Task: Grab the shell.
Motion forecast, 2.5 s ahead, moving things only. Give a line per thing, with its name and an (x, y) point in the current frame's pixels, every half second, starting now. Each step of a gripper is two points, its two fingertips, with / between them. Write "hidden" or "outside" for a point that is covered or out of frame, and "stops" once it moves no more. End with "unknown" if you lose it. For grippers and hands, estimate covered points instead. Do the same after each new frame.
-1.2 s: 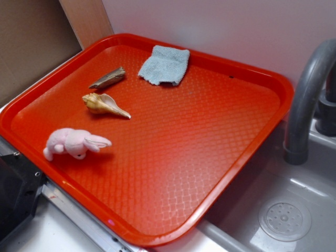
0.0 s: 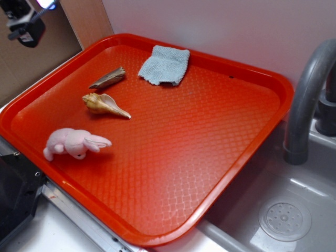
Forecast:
tan conch shell: (104, 105) (104, 105) (104, 105) (103, 106) (101, 111) (98, 107)
pink plush bunny: (75, 143) (75, 143) (75, 143) (74, 145) (71, 152) (70, 152)
robot's right gripper: (60, 2)/(49, 31) (109, 33)/(85, 62) (111, 65)/(86, 92) (113, 91)/(88, 117) (116, 102)/(94, 126) (104, 96)/(89, 119)

